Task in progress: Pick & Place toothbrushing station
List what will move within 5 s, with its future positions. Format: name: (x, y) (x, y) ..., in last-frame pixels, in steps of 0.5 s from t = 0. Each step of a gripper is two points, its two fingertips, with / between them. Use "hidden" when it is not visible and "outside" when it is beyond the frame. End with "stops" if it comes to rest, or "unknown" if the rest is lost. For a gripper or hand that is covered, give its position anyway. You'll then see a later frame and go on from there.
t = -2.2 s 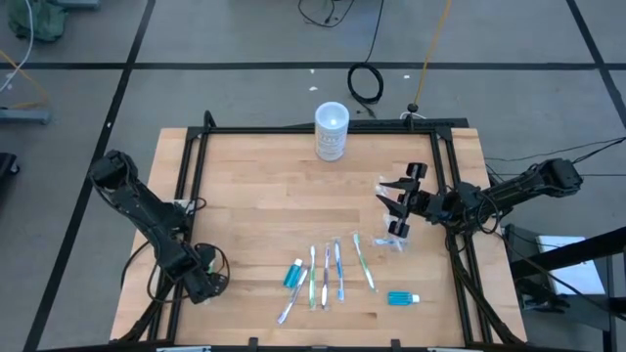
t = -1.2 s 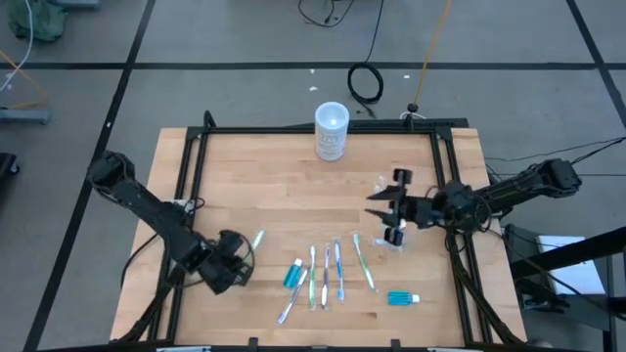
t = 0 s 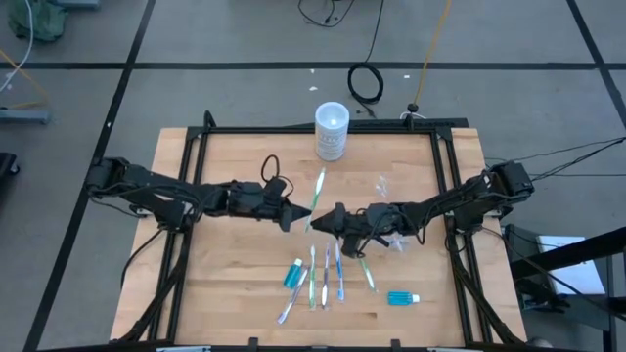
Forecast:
green and white toothbrush: (315, 199) (316, 205) (314, 206) (315, 208) (322, 209) (342, 205) (378, 186) (408, 166) (403, 175) (399, 184) (394, 193)
robot's left gripper: (311, 213)/(311, 213) (311, 216)/(312, 216) (312, 217)/(312, 217) (312, 212)/(313, 214) (314, 198)/(315, 203) (314, 190)/(314, 196) (309, 184)/(310, 191) stops
robot's right gripper: (313, 227)/(311, 224) (314, 218)/(313, 216) (314, 207)/(313, 206) (313, 211)/(313, 211) (316, 212)/(316, 212) (340, 200)/(340, 199) (380, 182)/(381, 181) (406, 165)/(407, 164) (398, 176)/(398, 175) (395, 186)/(396, 185) (395, 191)/(398, 188)

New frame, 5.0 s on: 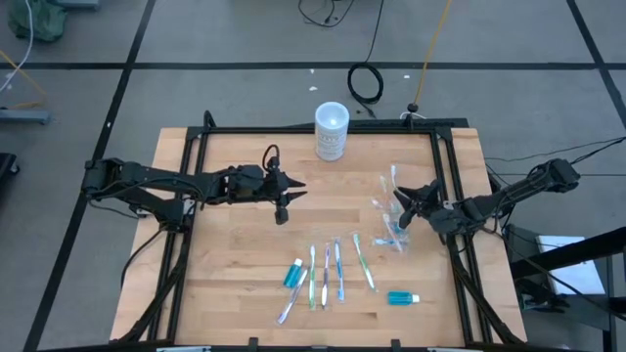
green and white toothbrush: (312, 278) (312, 278) (312, 278) (312, 278) (312, 278) (314, 277) (316, 270) (312, 250) (317, 230) (325, 216) (332, 209)
purple and white toothbrush: (326, 277) (326, 277) (326, 277) (326, 277) (326, 277) (326, 277) (328, 275) (336, 272) stops
robot's left gripper: (306, 185)/(307, 192) (306, 185)/(307, 192) (308, 209)/(307, 215) (307, 257)/(303, 263) (314, 260)/(310, 266) (313, 255)/(310, 261) (311, 252)/(306, 258) (306, 238)/(304, 240) (308, 214)/(308, 215) (319, 194)/(318, 195) (329, 196)/(329, 196)
robot's right gripper: (395, 191)/(398, 188) (392, 187)/(397, 180) (382, 200)/(384, 194) (387, 207)/(388, 200) (388, 194)/(389, 188) (388, 194)/(389, 187) (388, 194)/(389, 187) (388, 194)/(389, 187) (382, 195)/(382, 188) (341, 200)/(342, 192) (334, 191)/(337, 179)

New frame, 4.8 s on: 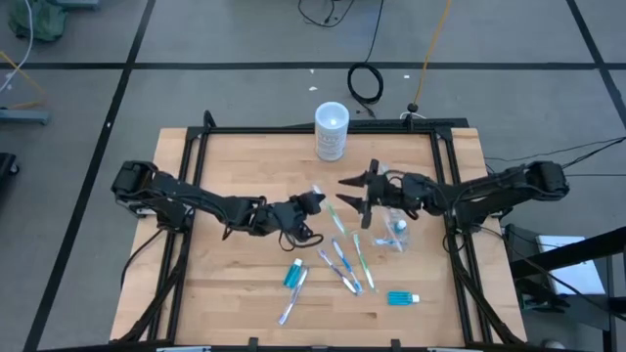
green and white toothbrush: (330, 210) (335, 206) (341, 198) (342, 195) (343, 194) (356, 208) (373, 226) (394, 235) (397, 241) (394, 241) (392, 236)
robot's left gripper: (325, 195)/(324, 195) (332, 192)/(331, 192) (337, 184)/(336, 184) (337, 185)/(336, 185) (333, 184)/(331, 185) (315, 174)/(315, 181) (287, 178)/(288, 192) (290, 184)/(291, 197) (306, 180)/(307, 193) stops
robot's right gripper: (336, 194)/(339, 182) (335, 198)/(335, 186) (335, 195)/(336, 184) (335, 191)/(335, 188) (335, 190)/(335, 188) (336, 186)/(337, 185) (360, 227)/(360, 225) (382, 228)/(382, 227) (388, 237)/(388, 236) (384, 236)/(384, 235) (383, 233)/(385, 222)

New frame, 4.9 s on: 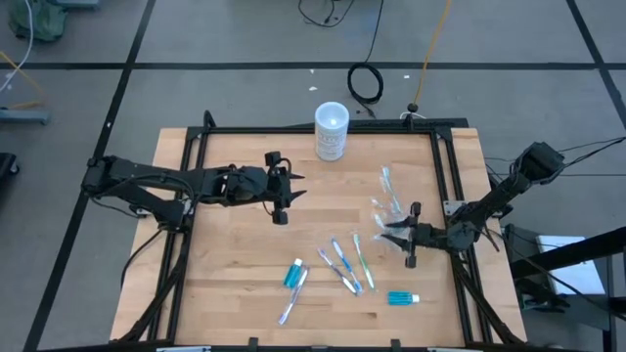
robot's left gripper: (305, 177)/(306, 190) (305, 177)/(306, 189) (306, 176)/(307, 189) (309, 189)/(309, 202) (309, 189)/(309, 202) (309, 189)/(309, 202) (309, 189)/(309, 202) (309, 189)/(309, 202) (309, 222)/(306, 233) (293, 253)/(291, 264) (314, 268)/(313, 278)
robot's right gripper: (382, 235)/(383, 227) (385, 229)/(387, 215) (366, 235)/(368, 220) (366, 234)/(367, 225) (371, 234)/(371, 233) (382, 235)/(382, 234) (385, 230)/(386, 224) (390, 193)/(394, 185) (382, 199)/(385, 191) stops

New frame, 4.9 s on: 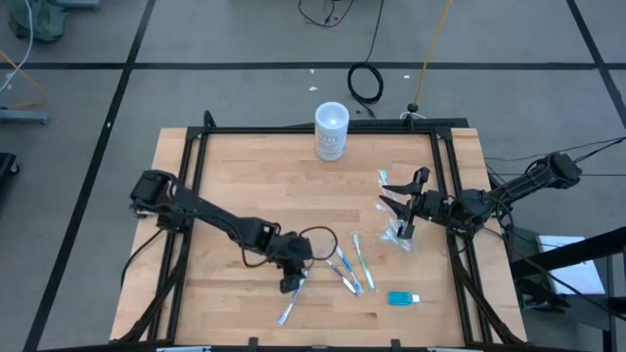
purple and white toothbrush: (337, 271) (337, 271) (337, 271) (337, 271) (335, 263) (332, 240) (331, 223) (332, 218) (335, 220) (335, 213) (344, 208)
blue and white toothbrush: (347, 265) (347, 265) (347, 265) (347, 265) (346, 256) (344, 248) stops
robot's left gripper: (305, 267)/(306, 278) (326, 255)/(324, 266) (324, 248)/(321, 258) (321, 251)/(317, 260) (317, 247)/(316, 250) (315, 221)/(312, 223) (312, 208)/(310, 208) (317, 203)/(314, 202) (320, 203)/(317, 201) (323, 207)/(320, 206) (323, 205)/(320, 207)
robot's right gripper: (380, 195)/(383, 187) (380, 195)/(382, 187) (381, 194)/(384, 186) (381, 194)/(384, 185) (381, 194)/(384, 185) (354, 211)/(354, 203) (327, 221)/(326, 209) (319, 215)/(318, 202) (320, 210)/(319, 198) (321, 212)/(321, 211) (321, 207)/(321, 207)

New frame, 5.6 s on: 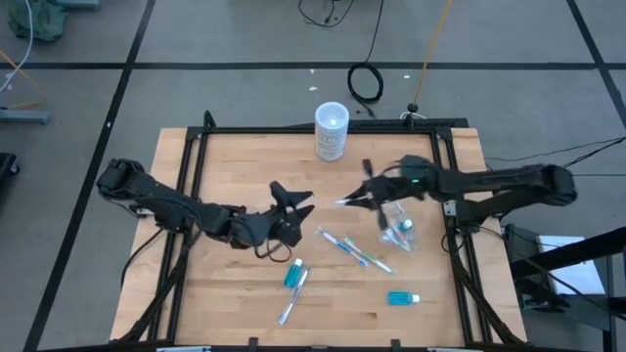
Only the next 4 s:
purple and white toothbrush: (355, 201) (374, 191) (389, 183) (394, 180) (390, 187) (391, 193) (388, 198) stops
robot's left gripper: (313, 193)/(315, 205) (299, 172)/(306, 187) (302, 174)/(308, 188) (302, 174)/(308, 188) (302, 174)/(308, 188) (302, 174)/(308, 188) (305, 168)/(311, 182) (303, 169)/(310, 183) (300, 178)/(305, 191)
robot's right gripper: (341, 202)/(341, 201) (381, 179)/(381, 178) (376, 174)/(377, 173) (382, 178)/(383, 178) (380, 183)/(382, 179) (385, 176)/(389, 168) (369, 165)/(373, 158) (376, 176)/(379, 170) (379, 182)/(380, 175)

